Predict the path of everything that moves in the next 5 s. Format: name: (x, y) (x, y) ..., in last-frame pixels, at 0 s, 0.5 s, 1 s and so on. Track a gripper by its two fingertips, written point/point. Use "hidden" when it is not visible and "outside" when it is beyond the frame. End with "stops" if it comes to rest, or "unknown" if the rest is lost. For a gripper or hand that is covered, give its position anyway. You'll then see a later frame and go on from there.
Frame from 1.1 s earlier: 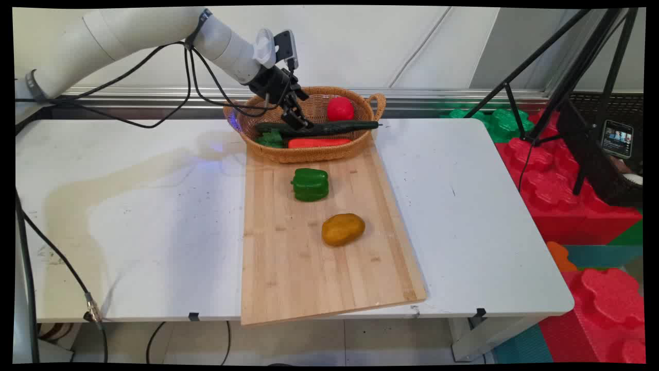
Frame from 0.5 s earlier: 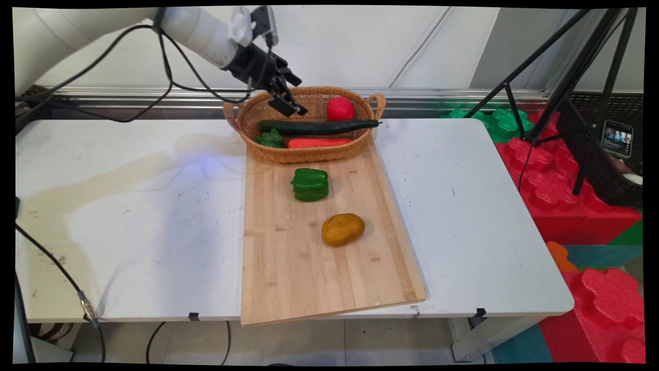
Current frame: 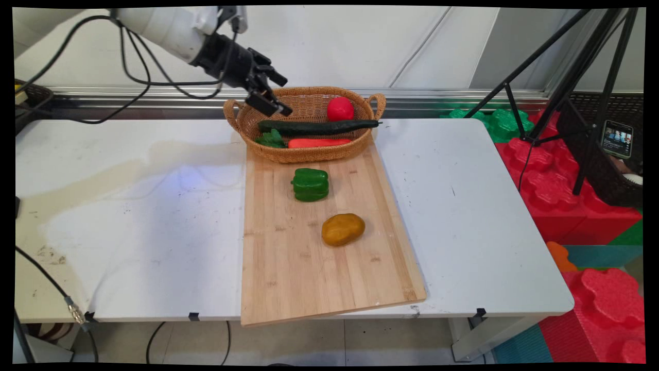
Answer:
robot gripper: (290, 112)/(286, 81) (275, 128)/(275, 96) (275, 154)/(279, 119) (289, 185)/(294, 147) (310, 212)/(313, 173) (328, 231)/(330, 192) (340, 242)/(341, 203) (347, 246)/(348, 207) (351, 247)/(353, 210) (354, 241)/(355, 211) (356, 231)/(356, 206)

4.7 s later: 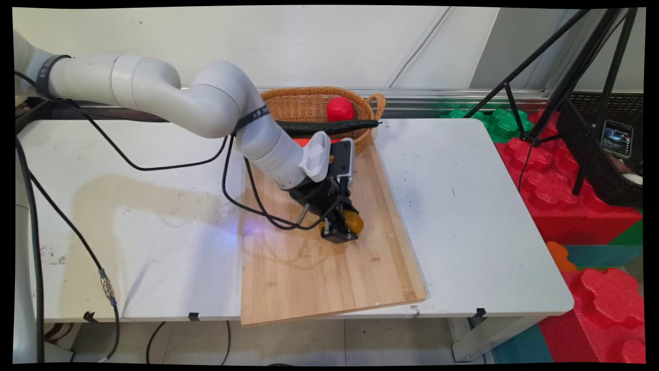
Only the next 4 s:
yellow-brown potato: (342, 224) (342, 211) (337, 185) (325, 156) (313, 126) (302, 100) (307, 113) (311, 127) (314, 135)
robot gripper: (355, 237)/(356, 212) (356, 225)/(356, 199) (350, 200)/(349, 174) (339, 168)/(336, 144) (328, 135)/(324, 113) (318, 106)/(312, 86) (321, 119)/(320, 103) (324, 131)/(327, 120) (325, 139)/(332, 131)

